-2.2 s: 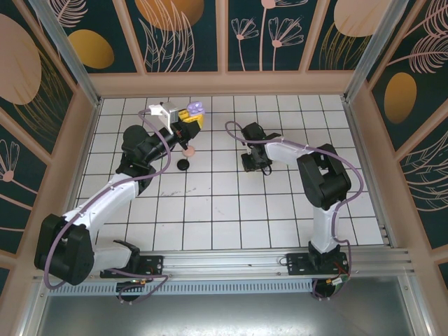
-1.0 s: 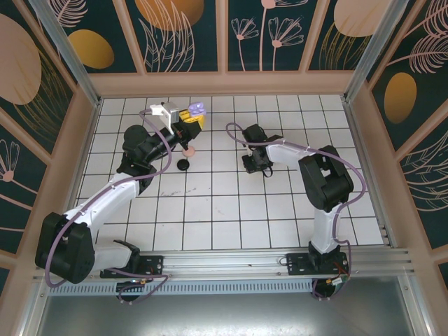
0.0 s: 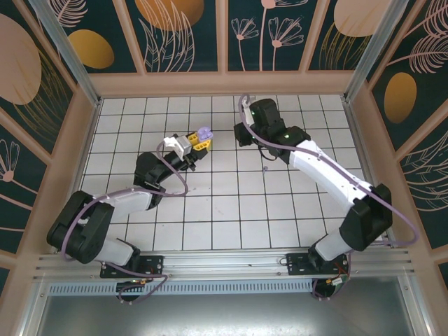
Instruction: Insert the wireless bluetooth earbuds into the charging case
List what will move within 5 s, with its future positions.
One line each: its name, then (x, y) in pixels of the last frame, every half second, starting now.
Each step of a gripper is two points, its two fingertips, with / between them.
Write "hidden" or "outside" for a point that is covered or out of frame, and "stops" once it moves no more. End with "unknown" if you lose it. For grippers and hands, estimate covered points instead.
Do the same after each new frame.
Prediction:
purple charging case: (205, 134) (213, 134) (214, 128) (215, 128) (215, 128) (215, 128) (216, 128) (216, 128) (215, 128) (212, 129) (212, 132)
purple earbud: hidden hidden (223, 129) hidden hidden hidden hidden hidden (213, 131) (210, 133) (209, 135)
robot's left gripper: (207, 136)/(210, 140) (215, 135)/(218, 140) (218, 126)/(221, 131) (219, 128)/(222, 132) (220, 129)/(223, 133) (220, 129)/(222, 133) (220, 130)/(223, 134) (221, 130)/(223, 135) (218, 130)/(221, 135) (215, 131)/(218, 136) (214, 134)/(217, 138)
robot's right gripper: (237, 129)/(240, 128) (230, 115)/(234, 114) (220, 122)/(223, 120) (215, 125)/(218, 123) (215, 125)/(217, 124) (215, 125)/(217, 123) (215, 128)/(217, 127) (208, 134)/(219, 126) (236, 110)/(253, 106) (259, 146)/(274, 149) (264, 163)/(275, 167)

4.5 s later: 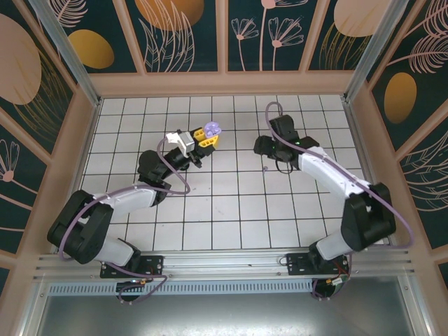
robot's right gripper: (260, 146)/(275, 150) (264, 164)/(275, 167) (264, 166)/(273, 169) (263, 166)/(270, 168) (264, 166)/(269, 168) (262, 166)/(269, 168) (263, 167)/(267, 169) (258, 166)/(262, 167) (252, 164)/(255, 164) (250, 152)/(253, 152) (243, 114)/(247, 114)

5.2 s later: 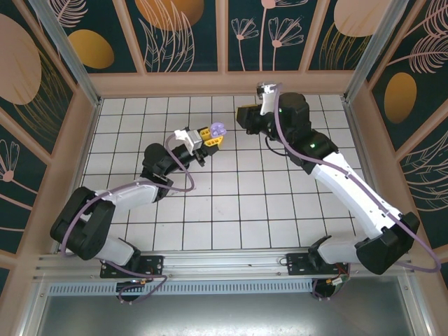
robot's right gripper: (237, 110)/(242, 109) (229, 115)/(234, 113) (226, 118)/(230, 116) (223, 120)/(228, 118) (224, 120)/(229, 118) (223, 122)/(227, 120) (223, 122)/(227, 120) (223, 120)/(228, 119) (225, 116)/(230, 114) (225, 116)/(229, 115) (226, 119)/(230, 118)

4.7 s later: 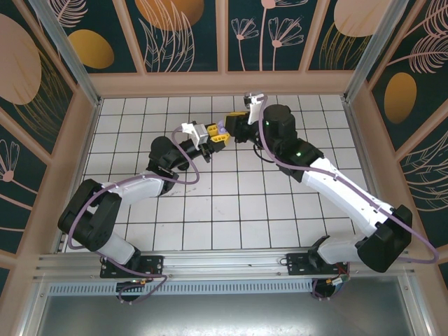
purple charging case: (223, 127) (223, 127) (222, 125) (220, 121) (219, 119) (218, 119) (218, 119) (218, 120) (218, 120) (216, 119) (213, 117)
purple earbud: (222, 130) (222, 129) (221, 128) (219, 124) (217, 122) (217, 122) (217, 122) (217, 122) (217, 123) (216, 123) hidden
robot's left gripper: (227, 128)/(229, 133) (227, 128)/(229, 133) (226, 127)/(229, 132) (223, 121)/(226, 126) (222, 121)/(225, 125) (222, 121)/(225, 125) (222, 121)/(225, 125) (222, 122)/(225, 126) (222, 122)/(225, 126) (221, 122)/(224, 126) (219, 118)/(222, 122)
robot's right gripper: (226, 117)/(230, 116) (227, 120)/(231, 119) (226, 119)/(230, 118) (228, 115)/(233, 114) (223, 111)/(228, 110) (222, 111)/(226, 111) (221, 113)/(226, 112) (221, 115)/(225, 113) (219, 115)/(224, 114) (218, 117)/(226, 115) (212, 112)/(228, 110)

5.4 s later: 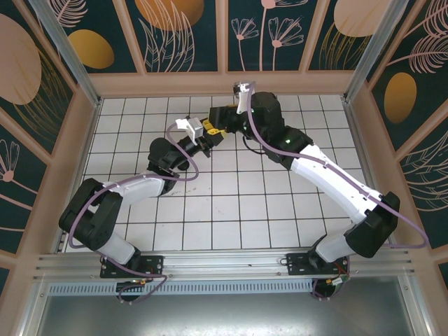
purple charging case: hidden hidden (227, 131) (229, 133) (228, 139) (216, 162) (189, 178) hidden hidden (181, 181) (181, 181)
robot's left gripper: (223, 121)/(226, 125) (225, 124)/(227, 128) (229, 133)/(232, 137) (232, 135)/(234, 139) (229, 139)/(232, 142) (216, 165)/(219, 165) (191, 179)/(194, 178) (185, 182)/(188, 181) (179, 181)/(189, 177) (161, 180)/(182, 173) (149, 161)/(172, 155)
robot's right gripper: (212, 110)/(227, 108) (227, 100)/(240, 100) (224, 114)/(226, 114) (240, 130)/(242, 130) (264, 151)/(268, 153) (266, 152)/(270, 154) (266, 151)/(271, 153) (265, 150)/(272, 153) (262, 147)/(276, 151) (260, 143)/(277, 148) (261, 138)/(281, 143)

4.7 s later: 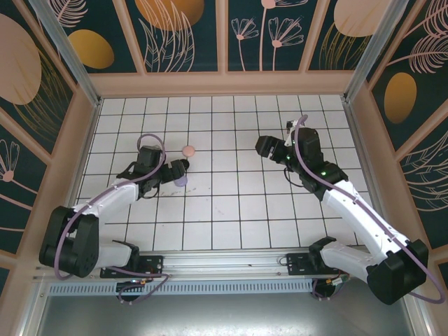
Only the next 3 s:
robot's left gripper: (157, 175)/(178, 168) (142, 152)/(167, 146) (126, 134)/(155, 134) (118, 150)/(146, 148) (123, 157)/(149, 156) (122, 150)/(147, 148) (122, 151)/(147, 149)
robot's right gripper: (260, 141)/(278, 146) (266, 135)/(287, 141) (308, 122)/(332, 133) (311, 143)/(335, 151) (306, 154)/(330, 160) (306, 150)/(329, 155) (304, 150)/(328, 154)

